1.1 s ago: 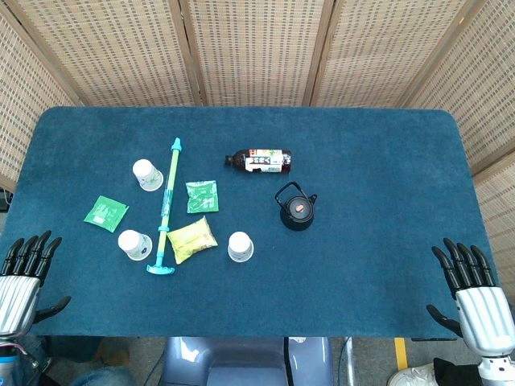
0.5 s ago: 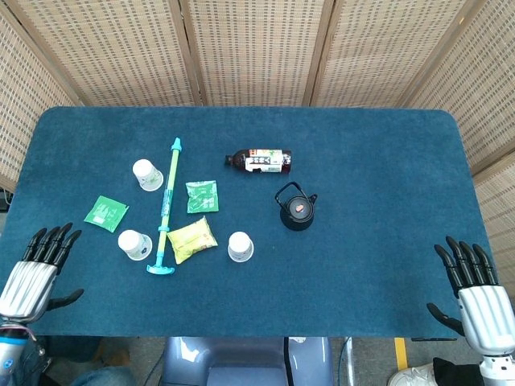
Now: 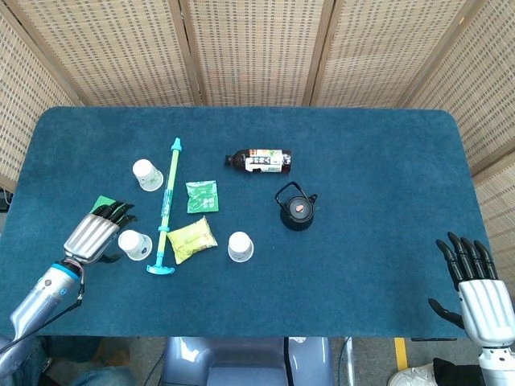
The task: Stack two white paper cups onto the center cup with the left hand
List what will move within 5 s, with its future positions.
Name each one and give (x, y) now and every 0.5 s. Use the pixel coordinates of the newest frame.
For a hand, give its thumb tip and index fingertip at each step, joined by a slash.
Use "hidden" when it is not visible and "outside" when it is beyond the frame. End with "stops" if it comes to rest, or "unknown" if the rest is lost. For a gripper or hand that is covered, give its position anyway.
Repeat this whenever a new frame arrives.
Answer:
white paper cup: (135, 244) (135, 244) (153, 234) (212, 228) (242, 242) (239, 244) stops
left robot hand: (121, 257)/(136, 218) (124, 255)/(136, 225) (140, 245)/(153, 215) (199, 238)/(221, 207) (231, 249)/(258, 219) (227, 245)/(255, 212) (215, 222)/(245, 173) (172, 194)/(186, 150) (142, 184)/(145, 152) (145, 184)/(146, 156) (152, 184)/(152, 161)
right robot hand: (430, 301)/(438, 241) (429, 300)/(438, 240) (432, 297)/(442, 237) (436, 291)/(448, 231) (442, 289)/(457, 229) (442, 289)/(456, 229) (441, 290)/(455, 230) (439, 289)/(452, 229) stops

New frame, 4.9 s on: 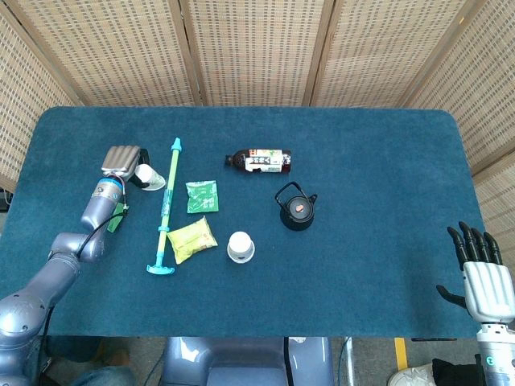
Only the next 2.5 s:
white paper cup: (150, 177) (178, 185) (223, 227) (235, 237) (236, 241) (239, 244)
left robot hand: (148, 185)/(148, 162) (174, 194)/(177, 170) (214, 238)/(228, 214) (225, 247)/(242, 225) (227, 250)/(244, 228) (228, 251)/(259, 208)

